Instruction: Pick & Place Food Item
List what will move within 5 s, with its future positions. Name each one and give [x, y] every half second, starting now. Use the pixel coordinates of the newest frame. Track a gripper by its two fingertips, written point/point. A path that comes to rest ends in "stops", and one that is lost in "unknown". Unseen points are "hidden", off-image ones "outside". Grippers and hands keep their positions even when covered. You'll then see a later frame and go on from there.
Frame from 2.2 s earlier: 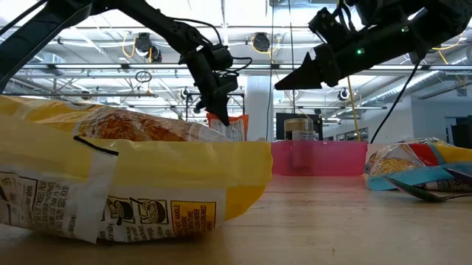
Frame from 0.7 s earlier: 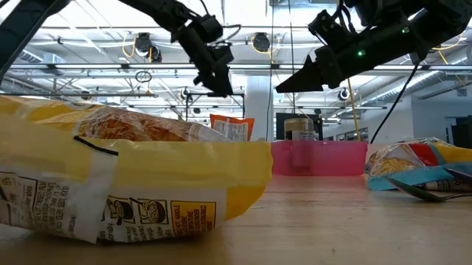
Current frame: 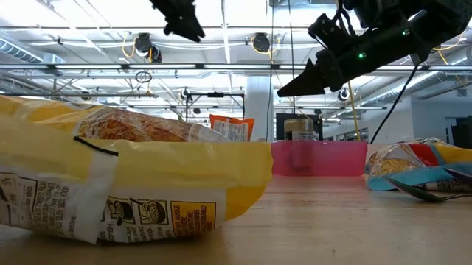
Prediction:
robot's left gripper: [201, 42]/[205, 37] [185, 54]/[187, 48] [203, 74]/[203, 67] [213, 40]/[211, 30] [213, 40]/[211, 31] [213, 40]/[211, 30] [213, 40]/[211, 30] [213, 40]/[211, 30] [213, 40]/[211, 30] [213, 40]/[211, 30] [214, 33]/[212, 23]
robot's right gripper: [278, 99]/[282, 97] [278, 98]/[281, 96] [277, 97]/[281, 96] [276, 94]/[280, 94] [274, 87]/[278, 87] [272, 81]/[277, 83] [271, 80]/[274, 87] [276, 77]/[277, 86] [278, 75]/[278, 85] [278, 79]/[278, 87] [273, 88]/[275, 93]

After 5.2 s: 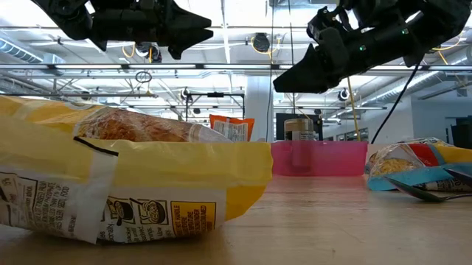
blue and yellow ramen packet: [426, 163] [426, 163] [426, 163] [426, 163] [426, 163] [426, 163] [426, 164] [422, 167] [420, 164] [361, 114] [272, 56]
robot's left gripper: [214, 33]/[212, 23] [215, 26]/[211, 15] [212, 25]/[204, 9] outside outside [208, 14]/outside [223, 38]/[218, 22] [224, 35]/[218, 18] [224, 32]/[219, 15] [225, 15]/outside outside
robot's right gripper: [273, 90]/[276, 94] [281, 89]/[279, 96] [315, 28]/[296, 46] outside outside/[376, 9] [424, 134]/[399, 128] [445, 157]/[427, 148] [445, 170]/[437, 164] [432, 164]/[432, 164] [350, 68]/[350, 68] [284, 36]/[284, 36]

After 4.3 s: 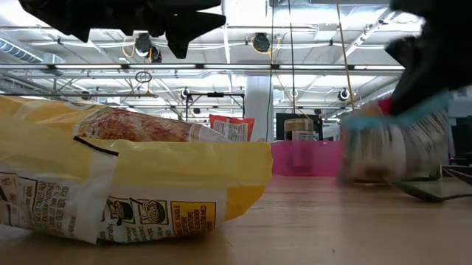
blue and yellow ramen packet: [396, 138] [308, 79] [257, 61] [257, 66] [255, 63] [270, 61] [265, 60] [266, 59] [252, 69] [235, 67] [232, 84]
robot's left gripper: [226, 19]/[221, 1] outside outside [270, 3]/[278, 2] [265, 10]/[273, 12] [255, 31]/[264, 34] [260, 33]/[260, 33] [262, 34]/[262, 34] [259, 25]/[259, 25] [239, 36]/[239, 36] [239, 64]/[239, 64]
robot's right gripper: [385, 118]/[385, 118] [308, 30]/[308, 30] [270, 43]/[270, 43] [268, 49]/[268, 49] [266, 41]/[266, 41] [266, 33]/[266, 33] [267, 32]/[267, 32] [269, 13]/[266, 22] outside/[268, 20] [297, 15]/[290, 33] [313, 40]/[307, 53]

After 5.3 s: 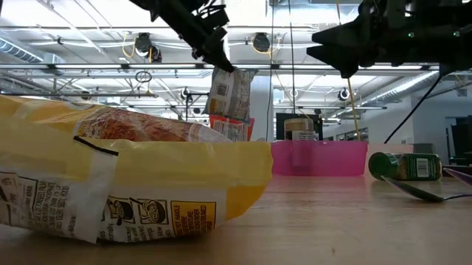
blue and yellow ramen packet: [230, 94] [233, 120] [236, 144] stops
robot's left gripper: [233, 70]/[233, 70] [238, 99]/[238, 99] [239, 121]/[239, 121] [237, 123]/[238, 123] [236, 123]/[238, 124] [226, 65]/[233, 66] outside [179, 19]/[180, 11] [183, 18]/[180, 4] [203, 44]/[198, 26] [213, 8]/outside
robot's right gripper: [310, 45]/[306, 56] [306, 54]/[304, 63] [306, 56]/[304, 64] [306, 55]/[304, 63] [306, 55]/[304, 63] [306, 57]/[304, 65] [306, 57]/[304, 65] [306, 55]/[304, 63] [306, 55]/[304, 65] [313, 65]/[308, 80] [357, 51]/[337, 75]

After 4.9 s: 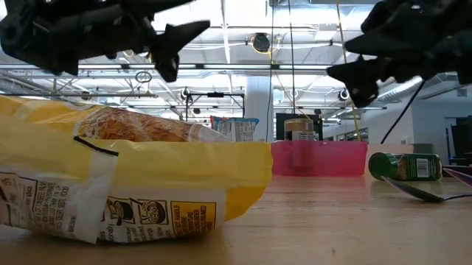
iridescent metal spoon: [463, 177] [463, 177] [463, 177] [463, 177] [463, 178] [461, 180] [459, 180] [456, 181] [429, 152] [407, 93] [372, 52]
robot's left gripper: [209, 21]/outside outside outside outside outside outside outside outside outside outside [260, 11]/outside
robot's right gripper: [340, 57]/[325, 78] [412, 82]/[381, 97] [425, 151]/[405, 153] [456, 170]/[428, 172] [462, 175]/[434, 177] [462, 188]/[445, 190] [463, 191]/[459, 191] [446, 187]/[446, 187] [395, 138]/[395, 138] [367, 73]/[367, 73] [332, 25]/[332, 25]

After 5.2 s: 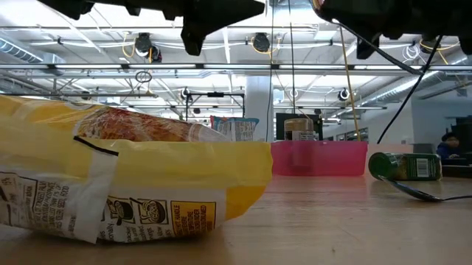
iridescent metal spoon: [358, 35] [340, 41] [308, 57] [274, 56] [236, 49] hidden hidden hidden hidden hidden hidden
robot's left gripper: [264, 8]/outside [267, 12]/outside [271, 22]/[280, 7] [268, 31]/[274, 27] [251, 18]/[251, 19] [176, 43]/[176, 44] [146, 74]/[147, 74] [137, 104]/[137, 105] [160, 112]/[160, 112] [167, 120]/[167, 123] [165, 125]/[166, 133]
robot's right gripper: [321, 14]/[321, 14] [310, 6]/[310, 6] [274, 19]/[274, 19] [266, 29]/[266, 29] [268, 23]/[269, 24] [276, 10]/[278, 15] [276, 19]/[277, 25] [276, 30]/[278, 37] [277, 42]/[281, 49] [279, 52]/[284, 57] [287, 69]/[292, 75]

